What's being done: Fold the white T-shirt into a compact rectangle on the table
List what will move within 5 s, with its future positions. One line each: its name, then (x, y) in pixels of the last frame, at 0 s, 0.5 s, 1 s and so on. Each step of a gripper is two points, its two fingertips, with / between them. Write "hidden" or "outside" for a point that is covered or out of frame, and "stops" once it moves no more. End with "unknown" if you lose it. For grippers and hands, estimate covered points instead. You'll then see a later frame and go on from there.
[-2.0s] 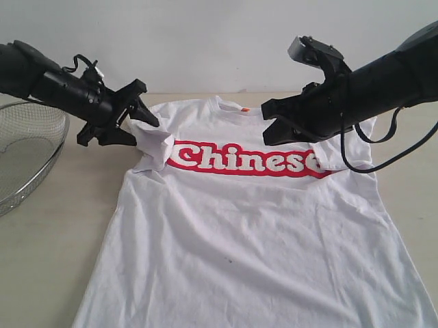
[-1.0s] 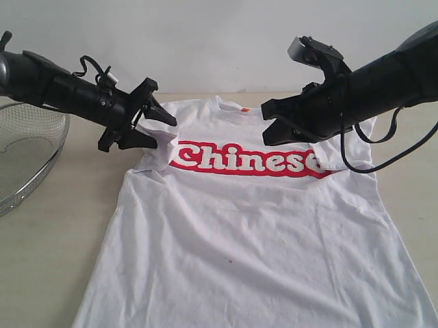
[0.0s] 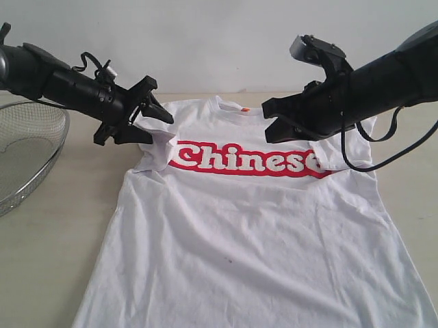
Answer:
robot's left gripper: (153, 141)/(173, 121) (153, 147)/(173, 127) (155, 140)/(174, 119) (153, 136)/(172, 115) (153, 135)/(169, 118) (151, 135)/(167, 118) (148, 137)/(164, 121) (153, 136)/(160, 129) (164, 122)/(165, 121) (189, 116)/(190, 114) (188, 117)/(193, 112)

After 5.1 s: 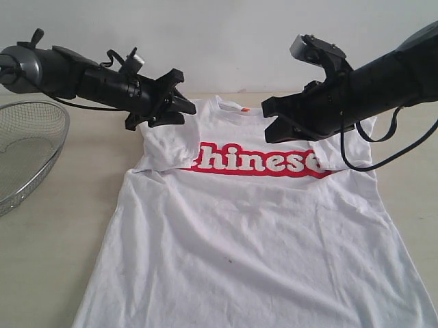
robot's left gripper: (184, 121)/(197, 109) (174, 117)/(178, 112) (116, 97)/(118, 96) (107, 110)/(109, 108) (135, 189)/(137, 187) (93, 256)/(98, 255) outside outside outside outside outside
robot's right gripper: (265, 137)/(266, 137) (265, 137)/(265, 137) (297, 124)/(297, 124) (343, 167)/(343, 167) (344, 160)/(344, 160) (352, 242)/(365, 243) outside outside outside outside outside

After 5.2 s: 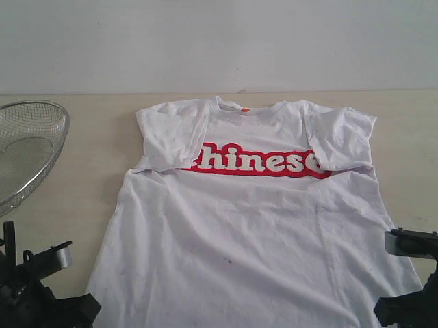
white T-shirt: (253, 228) (253, 228) (253, 227) (254, 227) (255, 226) (255, 226) (254, 225) (253, 223) (249, 224) (243, 236) (239, 244)
robot's left gripper: outside outside outside outside outside/(155, 319) outside outside (139, 296)/(142, 295) (132, 281)/(135, 281) (98, 316)/(101, 315) outside
robot's right gripper: outside outside outside outside outside outside outside (353, 302)/(354, 302) (350, 272)/(350, 273) (384, 302)/(385, 302) (397, 314)/(397, 314)

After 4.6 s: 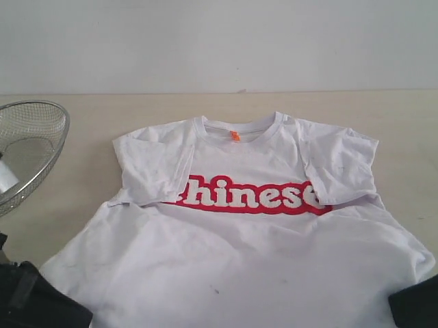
white T-shirt: (242, 239) (238, 245) (241, 230) (239, 213) (236, 199) (237, 195) (238, 190) (238, 191) stops
robot's left gripper: outside outside (112, 216)/(115, 215) (131, 180)/(134, 179) (122, 144)/(125, 143) (137, 136)/(139, 135) (144, 131)/(146, 130) (147, 140)/(150, 139) (128, 131)/(156, 122) (118, 161)/(121, 160) (114, 198)/(116, 198)
robot's right gripper: (391, 312)/(392, 312) (395, 302)/(395, 302) (366, 223)/(367, 223) (345, 159)/(345, 159) (342, 149)/(342, 149) (336, 138)/(336, 138) (333, 132)/(333, 132) (326, 137)/(326, 137) (316, 117)/(348, 125) (342, 164)/(353, 164) (334, 185)/(354, 184)

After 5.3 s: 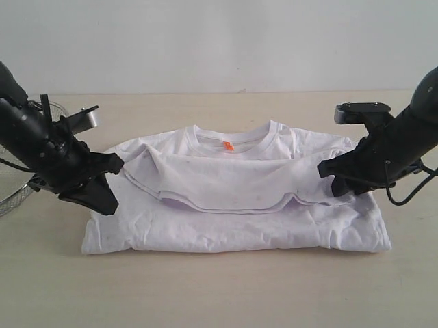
robot's left gripper: (114, 212)/(116, 212) (118, 225)/(120, 225) (118, 225)/(120, 225) (118, 225)/(120, 225) (118, 225)/(120, 225) (118, 225)/(120, 224) (120, 223)/(123, 223) (124, 201)/(126, 200) (132, 194)/(134, 194) (146, 128)/(148, 127) (126, 159)/(134, 158)
robot's right gripper: (331, 191)/(351, 190) (340, 192)/(341, 192) (328, 136)/(329, 136) (320, 126)/(321, 126) (325, 122)/(325, 122) (354, 112)/(355, 113) (342, 116)/(362, 122) (352, 104)/(367, 109) (354, 119)/(370, 123) (350, 121)/(365, 125) (336, 123)/(351, 128)

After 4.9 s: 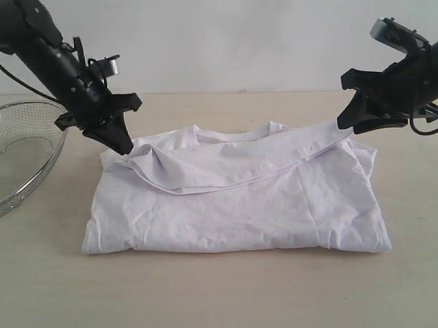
robot's left gripper: (128, 153)/(131, 152) (127, 164)/(151, 159) (134, 180)/(154, 175) (146, 167)/(148, 166) (146, 129)/(148, 128) (146, 120)/(148, 119) (119, 117)/(140, 108) (148, 119)/(150, 118) (151, 159)/(153, 158) (147, 179)/(149, 179) (148, 171)/(151, 171)
robot's right gripper: (336, 123)/(351, 128) (336, 123)/(351, 128) (336, 123)/(351, 128) (336, 123)/(351, 128) (336, 123)/(351, 128) (336, 123)/(351, 128) (337, 144)/(337, 144) (311, 165)/(311, 165) (311, 154)/(311, 154) (314, 106)/(314, 106) (288, 105)/(288, 106)

